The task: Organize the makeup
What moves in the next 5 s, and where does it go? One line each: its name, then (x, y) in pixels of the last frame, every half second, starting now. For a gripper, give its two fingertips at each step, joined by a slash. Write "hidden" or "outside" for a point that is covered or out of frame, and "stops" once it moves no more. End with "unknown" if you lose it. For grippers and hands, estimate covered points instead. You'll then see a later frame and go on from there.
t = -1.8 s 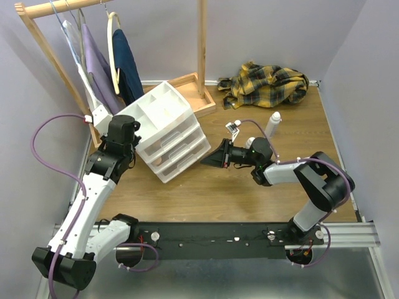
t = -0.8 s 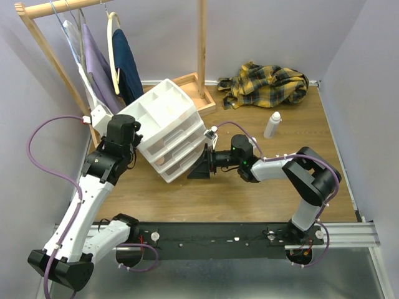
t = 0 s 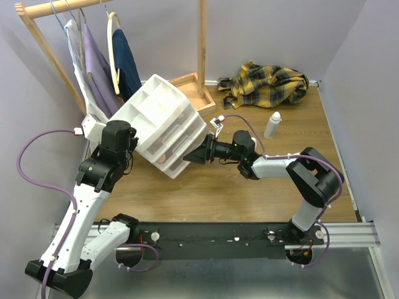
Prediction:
white plastic drawer organizer: (160, 125) (167, 124) (171, 125) (169, 124) (172, 123) (174, 123) (174, 124) (173, 125) stops
clear plastic drawer: (186, 154) (193, 150) (195, 150) (193, 153) (193, 156) (192, 159) (189, 162) (186, 163) (186, 162) stops
robot's left gripper: (130, 136)/(131, 135) (134, 134)/(135, 133) (134, 132)/(135, 131) (131, 128)/(132, 127) (137, 127)/(138, 126) (140, 124)/(141, 123) (140, 125)/(141, 124) (126, 130)/(148, 121) (136, 132)/(160, 134) (171, 145)/(187, 161) (193, 163)/(206, 180)
robot's right gripper: (183, 157)/(188, 154) (188, 151)/(191, 149) (192, 155)/(193, 155) (193, 158)/(194, 158) (194, 163)/(196, 163) (193, 165)/(197, 165) (193, 171)/(196, 167) (206, 176)/(201, 154) (227, 170)/(224, 146) (237, 165)/(236, 140) (238, 169)/(235, 145)

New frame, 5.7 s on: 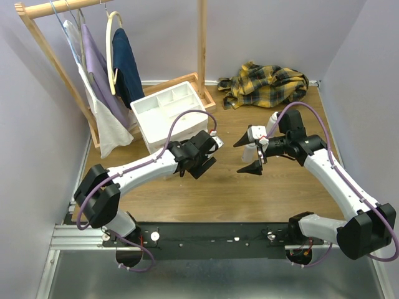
white bottle: (249, 150) (249, 150) (249, 150) (249, 150) (249, 150) (249, 150) (249, 150) (249, 151) (244, 155) (231, 161) (223, 162)
robot's left gripper: (186, 158)/(197, 171) (185, 162)/(194, 171) (193, 168)/(196, 170) (198, 167)/(201, 170) (188, 147)/(202, 161) (179, 138)/(196, 152) (178, 138)/(196, 151) (177, 137)/(195, 151) (182, 140)/(199, 154) (197, 150)/(209, 168) (212, 159)/(223, 176)
robot's right gripper: (237, 170)/(234, 146) (237, 172)/(233, 148) (237, 172)/(233, 148) (237, 172)/(234, 148) (236, 156)/(241, 134) (242, 147)/(253, 130) (245, 150)/(254, 136) (246, 150)/(251, 141) (243, 153)/(247, 144) (233, 159)/(234, 151) (224, 160)/(223, 153)

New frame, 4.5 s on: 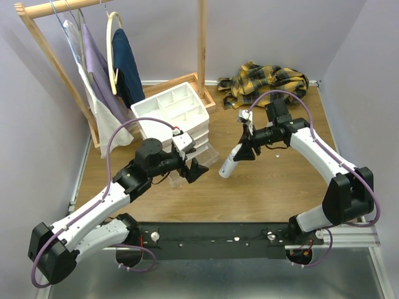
white bottle: (231, 161) (223, 162) (217, 168) (210, 168) (199, 168) hidden hidden hidden hidden hidden hidden
robot's left gripper: (197, 150)/(209, 168) (212, 159)/(223, 176) (216, 165)/(223, 175) (214, 168)/(219, 175) (193, 162)/(199, 170) (182, 159)/(188, 166) (178, 157)/(187, 169) (175, 151)/(188, 165) (171, 143)/(189, 157) (176, 144)/(193, 159) (176, 144)/(194, 159)
robot's right gripper: (233, 159)/(234, 151) (224, 160)/(223, 153) (221, 165)/(219, 158) (222, 168)/(219, 157) (225, 159)/(229, 141) (226, 158)/(230, 140) (226, 158)/(230, 140) (229, 153)/(236, 136) (248, 127)/(265, 117) (266, 113)/(287, 114) (265, 121)/(284, 123)

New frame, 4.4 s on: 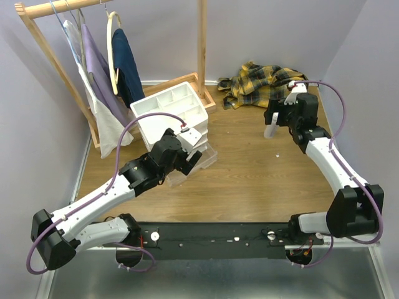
white bottle: (272, 125) (272, 125) (272, 125) (272, 125) (262, 131) (251, 137) (241, 143) (233, 148) (228, 150) (209, 157) (198, 160)
robot's left gripper: (174, 144)/(192, 158) (176, 144)/(194, 159) (177, 144)/(195, 158) (179, 145)/(196, 160) (180, 145)/(197, 160) (190, 149)/(205, 166) (212, 141)/(226, 156) (228, 143)/(242, 159) (228, 149)/(234, 156) (219, 154)/(223, 159) (186, 156)/(190, 163)
robot's right gripper: (265, 113)/(286, 112) (265, 120)/(284, 122) (265, 124)/(280, 125) (266, 123)/(281, 125) (271, 119)/(280, 120) (255, 120)/(263, 118) (243, 138)/(244, 133) (235, 143)/(235, 139) (234, 143)/(234, 140) (235, 149)/(236, 139) (237, 146)/(242, 132)

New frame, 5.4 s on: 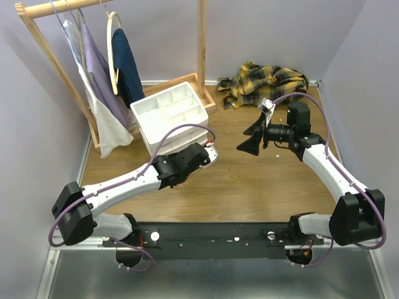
robot's left gripper: (178, 158)/(183, 165) (178, 157)/(182, 164) (178, 157)/(182, 164) (176, 153)/(184, 165) (174, 148)/(186, 163) (175, 143)/(191, 158) (182, 145)/(197, 161) (195, 160)/(204, 171) (198, 174)/(202, 180) (195, 177)/(197, 181) (195, 177)/(197, 180)

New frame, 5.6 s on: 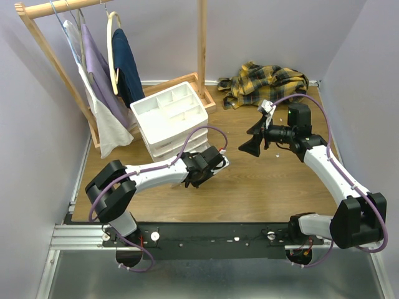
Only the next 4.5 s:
clear plastic drawer: (191, 165) (191, 165) (191, 165) hidden hidden hidden (178, 154) stops
robot's left gripper: (195, 178)/(196, 181) (194, 178)/(195, 181) (194, 178)/(196, 180) (192, 176)/(194, 180) (185, 162)/(194, 178) (181, 157)/(192, 172) (180, 153)/(191, 169) (183, 143)/(198, 159) (160, 129)/(182, 141) (135, 121)/(161, 129)
robot's right gripper: (239, 147)/(247, 132) (239, 147)/(247, 132) (239, 147)/(247, 132) (239, 147)/(247, 132) (239, 147)/(247, 131) (240, 147)/(247, 131) (240, 146)/(248, 130) (242, 144)/(251, 127) (261, 121)/(281, 111) (284, 105)/(311, 99)

